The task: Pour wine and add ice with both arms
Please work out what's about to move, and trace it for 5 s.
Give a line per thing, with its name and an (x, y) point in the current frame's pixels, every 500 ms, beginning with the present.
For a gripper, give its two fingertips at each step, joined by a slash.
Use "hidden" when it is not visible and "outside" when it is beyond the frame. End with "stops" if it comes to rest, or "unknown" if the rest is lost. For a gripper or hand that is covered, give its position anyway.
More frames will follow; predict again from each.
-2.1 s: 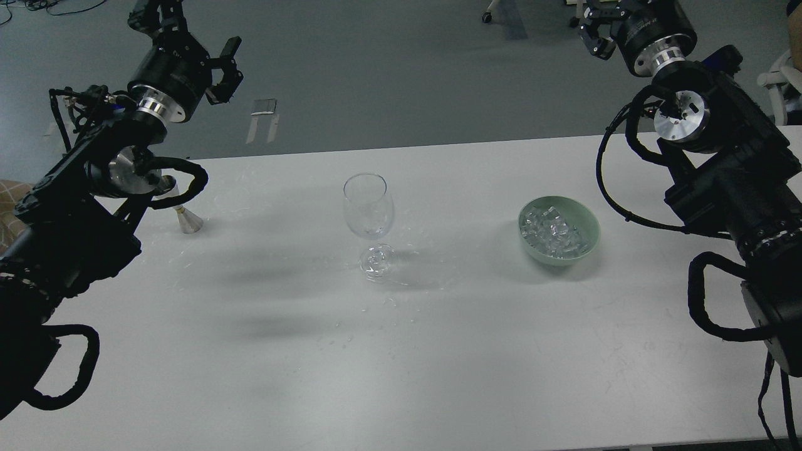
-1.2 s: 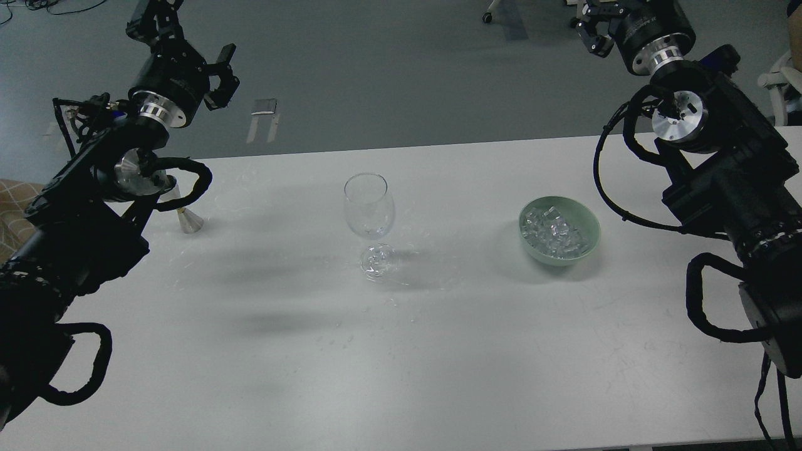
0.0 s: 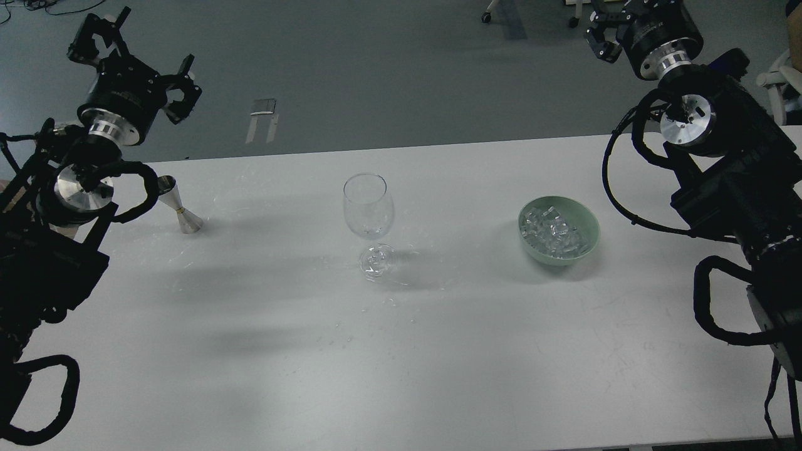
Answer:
robot's left gripper: (127, 5)/(188, 49) (95, 123)/(159, 154) (133, 213)/(171, 222) (131, 221)/(162, 226) (151, 216)/(181, 220) (154, 209)/(185, 213) (157, 199)/(187, 203) (163, 195)/(188, 198) (166, 193)/(188, 195) (166, 189)/(186, 191) (164, 184)/(184, 186)

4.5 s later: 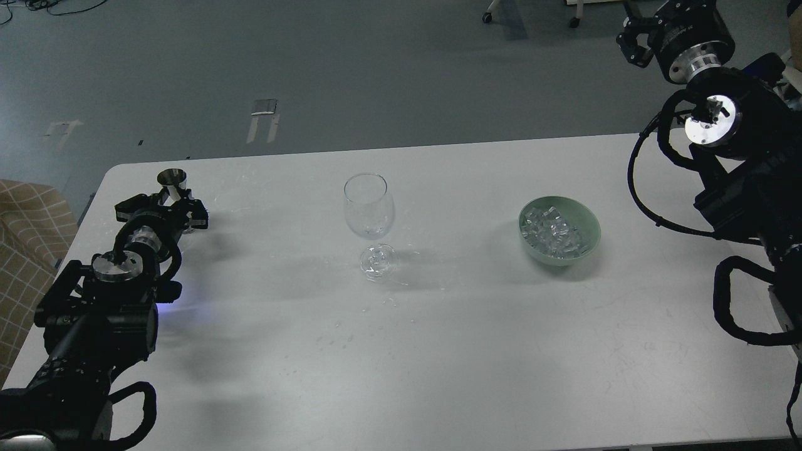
metal jigger: (182, 198) (179, 192) (177, 175) (165, 147) (161, 121) (157, 102) (167, 101) (215, 121) (289, 151) (300, 163) (310, 167)
robot's left gripper: (166, 189)/(186, 191) (164, 183)/(184, 186) (165, 170)/(184, 173) (153, 142)/(173, 144) (153, 120)/(170, 122) (152, 102)/(162, 104) (163, 104)/(165, 104) (215, 120)/(215, 120) (296, 149)/(296, 149) (305, 161)/(305, 161) (310, 158)/(310, 158)
robot's right gripper: outside outside outside outside outside outside outside outside/(647, 6) outside/(652, 14) outside/(660, 18) outside/(658, 18)

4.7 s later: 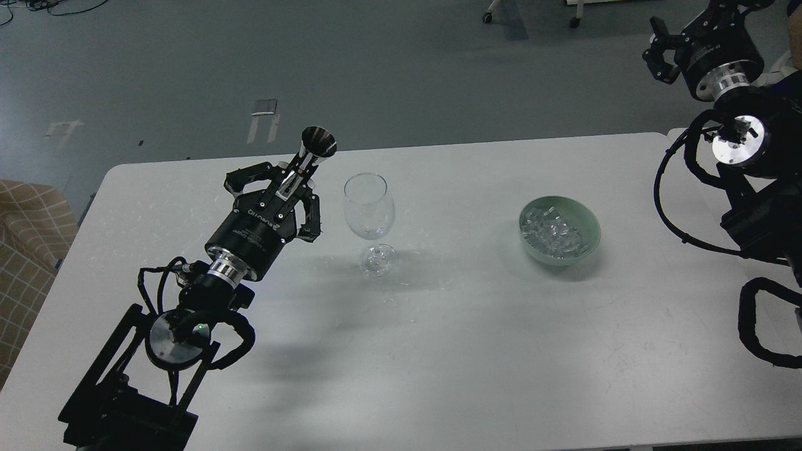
metal jigger: (303, 167) (317, 168) (320, 163) (323, 157) (333, 160) (327, 157) (323, 154) (324, 153) (323, 151) (251, 108) (177, 111)
robot's left gripper: (306, 159)/(306, 159) (318, 161)/(318, 161) (320, 155)/(320, 155) (320, 150)/(320, 150) (334, 149)/(334, 149) (330, 147)/(330, 147) (323, 149)/(323, 149) (318, 143)/(318, 143) (324, 143)/(324, 143) (262, 100)/(262, 100) (167, 99)/(167, 99)

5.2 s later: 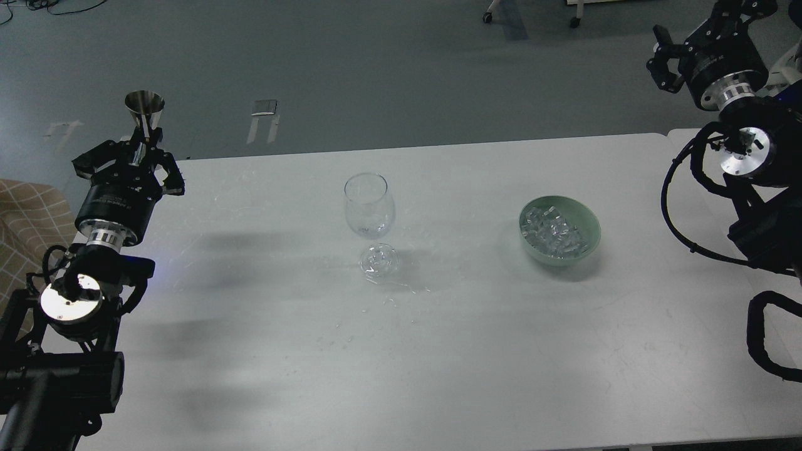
metal jigger: (148, 129) (158, 158) (160, 175) (162, 192) (163, 194) (165, 196) (170, 204) (171, 208) stops
robot's left gripper: (146, 128)/(146, 128) (158, 160)/(158, 160) (149, 176)/(149, 176) (162, 194)/(162, 194) (157, 193)/(169, 193) (155, 193)/(173, 193) (150, 194)/(176, 193) (145, 195)/(178, 194) (132, 187)/(185, 186) (87, 122)/(150, 127) (105, 14)/(171, 46)
robot's right gripper: outside/(661, 24) outside/(662, 20) outside/(678, 32) outside/(682, 33) outside/(680, 32) outside/(681, 29) outside/(680, 28) outside/(680, 29) outside/(681, 30) outside/(676, 15) outside

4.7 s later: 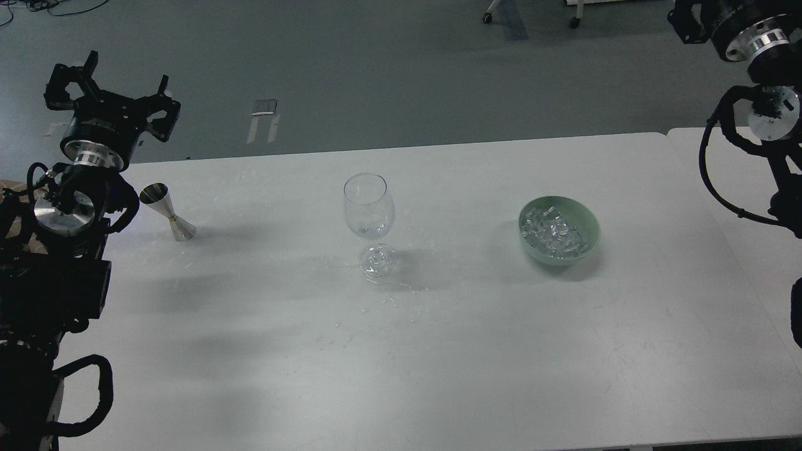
clear ice cube: (553, 222) (553, 222) (553, 222) (553, 222) (553, 222) (553, 222) (553, 220) (555, 183) (472, 133) (382, 140) (362, 160)
robot's left gripper: (94, 53)/(160, 76) (112, 15)/(177, 49) (104, 25)/(170, 55) (102, 31)/(168, 61) (106, 46)/(170, 74) (103, 51)/(167, 79) (101, 53)/(165, 80) (99, 53)/(163, 80) stops
robot's right gripper: outside outside (539, 142)/(577, 136) (542, 211)/(570, 203) (543, 224)/(566, 217) (546, 228)/(565, 221) (550, 232)/(555, 231) (556, 201)/(560, 200) (463, 115)/(467, 113) (361, 158)/(365, 156) (352, 173)/(363, 167)

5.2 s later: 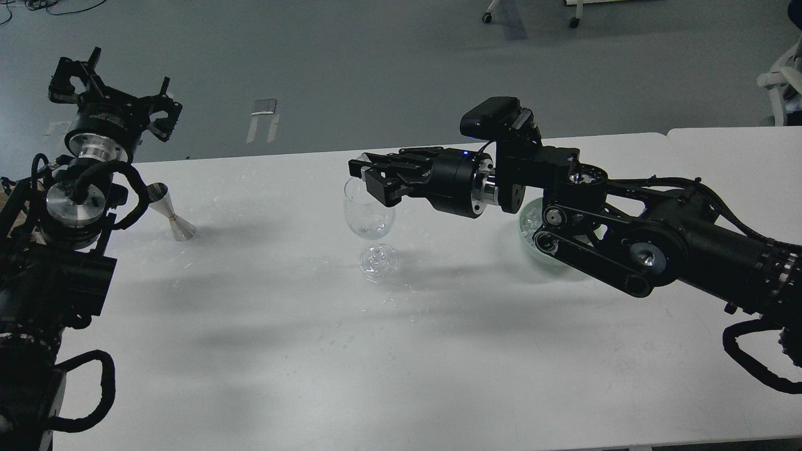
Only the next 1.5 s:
clear ice cube: (363, 162) (370, 217) (371, 229) (371, 229)
robot's left gripper: (95, 50)/(160, 77) (96, 50)/(161, 77) (92, 48)/(158, 76) (106, 29)/(174, 62)
robot's right gripper: (352, 173)/(363, 166) (350, 174)/(370, 162) (336, 107)/(379, 95) outside

